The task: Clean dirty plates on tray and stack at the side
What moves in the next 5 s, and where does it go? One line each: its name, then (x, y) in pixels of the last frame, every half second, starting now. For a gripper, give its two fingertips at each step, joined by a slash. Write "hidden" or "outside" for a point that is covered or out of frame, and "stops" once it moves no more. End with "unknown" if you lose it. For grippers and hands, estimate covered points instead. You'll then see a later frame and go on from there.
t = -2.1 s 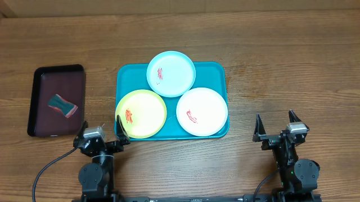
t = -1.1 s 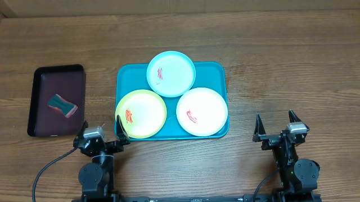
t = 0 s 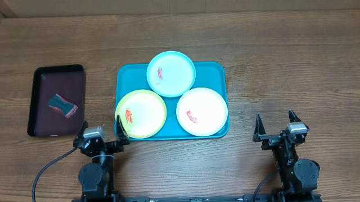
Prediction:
robot's left gripper: (88, 122)/(117, 116) (111, 118)/(131, 116) (101, 111)/(124, 110) (81, 89)/(113, 80) (55, 85)/(80, 67) (50, 110)/(65, 93) (61, 112)/(70, 103) (62, 112)/(70, 104) (60, 114)/(71, 102) (64, 110)/(68, 106) (62, 103)/(62, 103)

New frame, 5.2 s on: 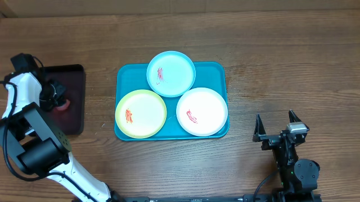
green and pink sponge: (59, 100) (60, 100) (60, 101) (61, 101) (62, 97) (63, 93) (64, 92) (64, 92) (63, 92) (62, 89) (58, 88)
robot's left gripper: (60, 101)/(60, 101) (60, 103)/(61, 103) (55, 93)/(55, 93) (62, 102)/(62, 102) (65, 93)/(65, 93) (66, 93)/(66, 93) (66, 93)/(66, 93) (66, 93)/(66, 93) (66, 93)/(66, 93) (64, 90)/(64, 89) (59, 90)/(59, 90)

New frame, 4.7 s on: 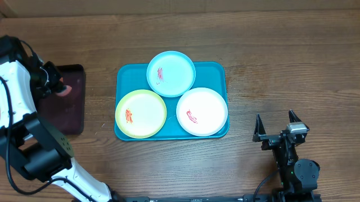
green and pink sponge: (60, 86) (56, 89) (50, 89) (58, 100) (60, 100) (58, 95) (92, 88) (138, 101) (146, 117) (146, 121) (146, 121)
robot's left gripper: (62, 86)/(62, 86) (61, 94)/(61, 94) (54, 93)/(54, 93) (50, 88)/(50, 88) (48, 87)/(48, 87) (63, 100)/(63, 100) (80, 74)/(80, 74) (145, 103)/(145, 103) (139, 120)/(154, 117) (131, 97)/(144, 94) (120, 92)/(146, 86)

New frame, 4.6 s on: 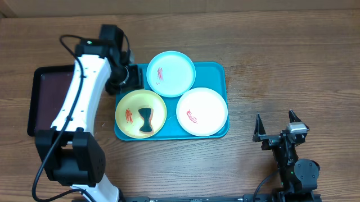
robot's left gripper: (124, 91)/(144, 86) (121, 92)/(145, 86) (120, 93)/(146, 86) (121, 93)/(145, 86) (124, 92)/(142, 87) (121, 94)/(147, 86) (123, 98)/(149, 90) (123, 97)/(149, 90) (129, 96)/(143, 91) (136, 111)/(149, 108) (139, 120)/(149, 117)
robot's right gripper: (258, 115)/(289, 111) (258, 115)/(289, 111) (258, 115)/(289, 111) (258, 115)/(289, 111) (256, 125)/(291, 108) (263, 97)/(296, 82) (211, 86)/(233, 87) (176, 81)/(200, 81) (185, 77)/(204, 78) (186, 80)/(205, 82) (186, 80)/(206, 82)

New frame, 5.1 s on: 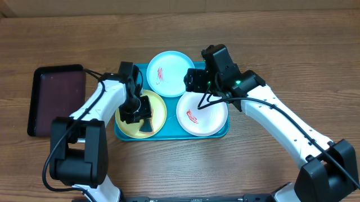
green and pink sponge: (146, 121) (146, 122) (140, 119) (136, 116) (139, 114) (145, 110) (147, 109) (146, 110) (144, 114) stops
robot's left gripper: (140, 121)/(150, 118) (143, 123)/(147, 121) (138, 118)/(138, 118) (136, 115)/(136, 114) (138, 113)/(138, 113) (144, 108)/(144, 108) (147, 108)/(147, 108) (147, 109)/(147, 109) (143, 112)/(143, 112) (141, 114)/(141, 114) (132, 114)/(132, 114)
robot's right gripper: (186, 80)/(206, 82) (187, 82)/(206, 84) (171, 88)/(180, 87) (162, 100)/(171, 99) (164, 107)/(170, 106) (168, 108)/(168, 108) (174, 104)/(174, 104) (166, 105)/(167, 104) stops

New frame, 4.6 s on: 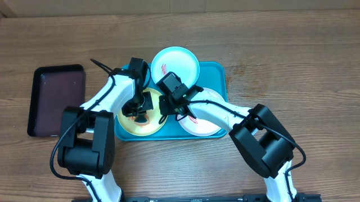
green and pink sponge: (141, 114) (141, 113) (141, 111) (141, 109) (142, 110) (144, 111) (144, 102) (138, 98) (122, 99) (107, 101) (86, 107)
yellow plate: (142, 112) (143, 111) (144, 110) (145, 109) (143, 109) (141, 109) (143, 106) (144, 106) (143, 109) (143, 111) (144, 93)
robot's left gripper: (139, 114)/(140, 114) (130, 113)/(130, 113) (124, 111)/(125, 111) (145, 108)/(145, 108) (158, 110)/(158, 110) (141, 109)/(141, 109) (127, 104)/(127, 104) (152, 101)/(153, 101) (138, 113)/(138, 113) (108, 96)/(109, 96) (79, 103)/(80, 103)
robot's right gripper: (168, 106)/(168, 106) (167, 107)/(167, 107) (167, 107)/(168, 107) (169, 106)/(170, 106) (170, 105)/(171, 105) (167, 107)/(168, 107) (167, 107)/(168, 107) (169, 105)/(170, 105) (167, 108)/(167, 108) (168, 107)/(168, 107) (172, 84)/(172, 84)

